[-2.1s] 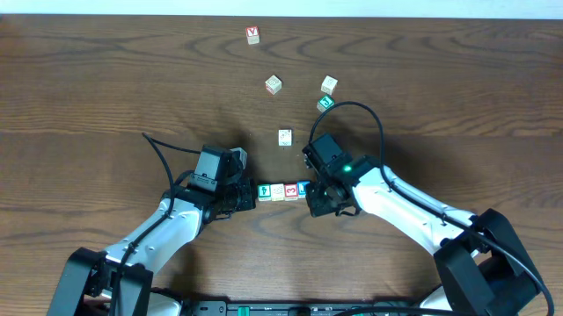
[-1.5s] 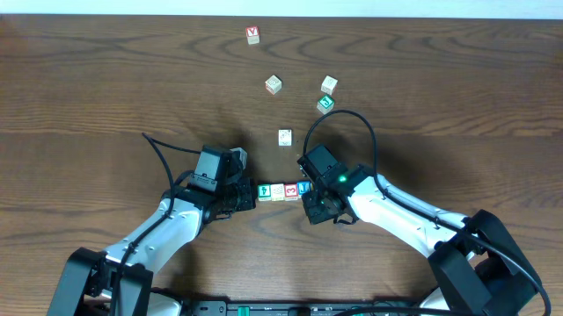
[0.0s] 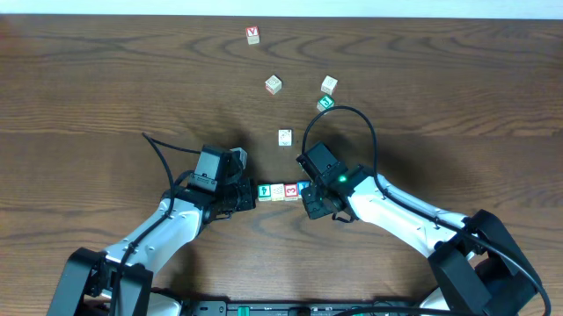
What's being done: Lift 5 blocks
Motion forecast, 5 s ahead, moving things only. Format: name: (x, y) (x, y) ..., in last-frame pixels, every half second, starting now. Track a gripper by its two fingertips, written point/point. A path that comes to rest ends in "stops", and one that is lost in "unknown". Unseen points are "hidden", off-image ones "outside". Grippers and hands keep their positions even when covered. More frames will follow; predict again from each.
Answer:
robot's right gripper: (317, 201)/(317, 201) (335, 208)/(335, 208) (328, 186)/(328, 186) (324, 188)/(324, 188) (326, 193)/(326, 193) (322, 196)/(322, 196) (322, 197)/(322, 197) (321, 198)/(321, 198) (320, 195)/(320, 195) stops

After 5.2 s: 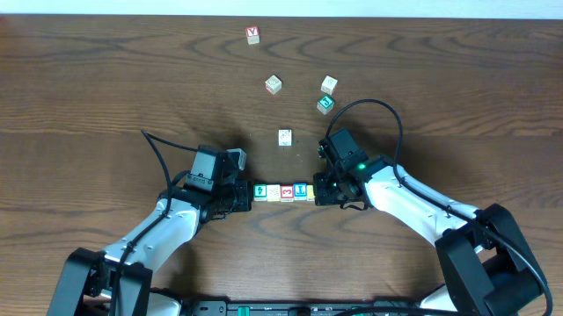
yellow letter block: (313, 192) (313, 191) (313, 191) (313, 189) (314, 184) stops
robot's right gripper: (319, 194)/(319, 194) (319, 192)/(319, 192) (319, 191)/(319, 191) (320, 191)/(320, 191) (320, 185)/(320, 185) stops

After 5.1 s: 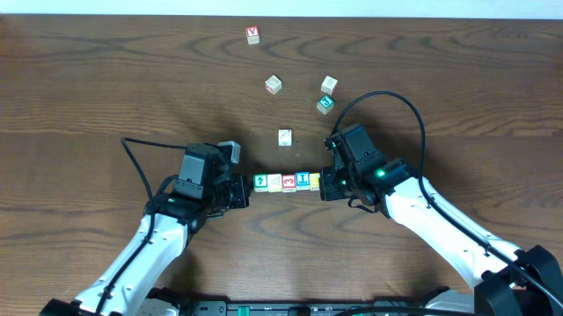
green number 4 block: (260, 183) (262, 179) (262, 177) (261, 177) (260, 176) (260, 176) (261, 176) (261, 175) stops
white patterned block: (274, 183) (276, 180) (276, 178) (275, 179) (275, 177) (275, 176) (276, 176) (275, 175) stops
red number 3 block: (289, 183) (289, 182) (289, 181) (289, 180) (289, 179) (289, 177) (290, 177) (290, 175) stops
blue letter T block: (303, 181) (303, 180) (304, 180) (304, 180) (304, 178) (304, 176) (304, 175) (304, 172) stops
yellow letter block: (317, 182) (317, 182) (318, 183) (318, 183) (318, 179) (318, 176) (319, 176) (319, 173) stops
robot's left gripper: (253, 184)/(255, 184) (254, 177)/(255, 177) (254, 177)/(255, 177) (253, 177)/(254, 177) (253, 177)/(254, 177) (254, 177)/(255, 177) (255, 178)/(256, 178) (255, 176)/(256, 176) (254, 175)/(255, 175) stops
robot's right gripper: (323, 182)/(323, 182) (324, 184)/(324, 184) (323, 184)/(323, 184) (323, 185)/(323, 185) (324, 178)/(324, 178) (324, 177)/(324, 177) (325, 176)/(325, 176) (325, 174)/(325, 174) stops

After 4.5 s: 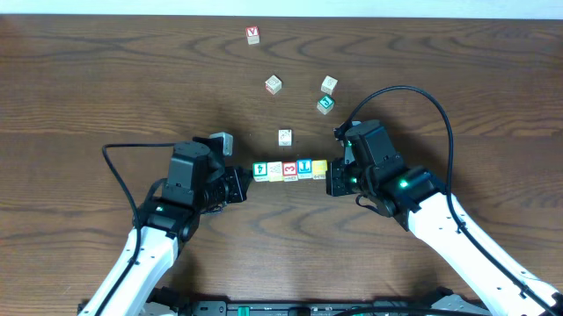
green number 4 block: (260, 172) (260, 170) (259, 170) (259, 169) (259, 166) (259, 162) (259, 159) stops
white patterned block: (275, 171) (275, 170) (274, 169) (274, 169) (274, 165) (274, 162) stops
red number 3 block: (290, 171) (290, 170) (289, 169) (289, 169) (290, 166) (290, 163) stops
robot's left gripper: (254, 173)/(255, 173) (253, 172)/(254, 172) (253, 171)/(254, 171) (253, 170)/(254, 170) (253, 166)/(254, 166) (253, 164)/(254, 164) (252, 157)/(253, 157) stops

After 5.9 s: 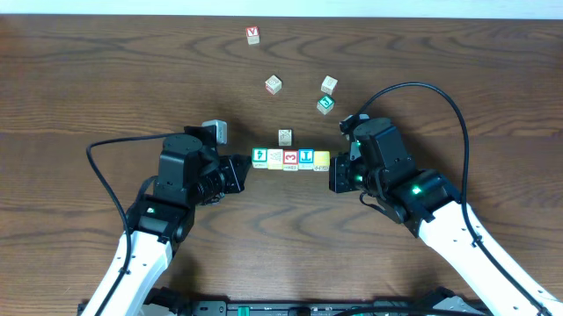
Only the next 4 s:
green number 4 block: (259, 158) (259, 162) (259, 164) (260, 166) (261, 169) (261, 171) stops
white patterned block: (275, 159) (274, 162) (274, 164) (275, 167) (276, 170) (276, 171) stops
red number 3 block: (290, 161) (289, 162) (290, 165) (290, 167) (290, 170) (291, 172) stops
blue letter T block: (306, 159) (304, 160) (305, 163) (305, 166) (305, 168) (305, 170) stops
yellow letter block: (322, 161) (320, 161) (321, 165) (321, 166) (320, 169) (320, 171) stops
robot's left gripper: (252, 158)/(253, 158) (252, 163)/(253, 163) (252, 164)/(253, 164) (253, 166)/(254, 166) (254, 169)/(255, 169) (255, 172)/(256, 172) stops
robot's right gripper: (327, 163)/(327, 163) (326, 162)/(326, 162) (327, 166)/(327, 166) (327, 168)/(327, 168) (326, 170)/(326, 170) (326, 172)/(326, 172) stops

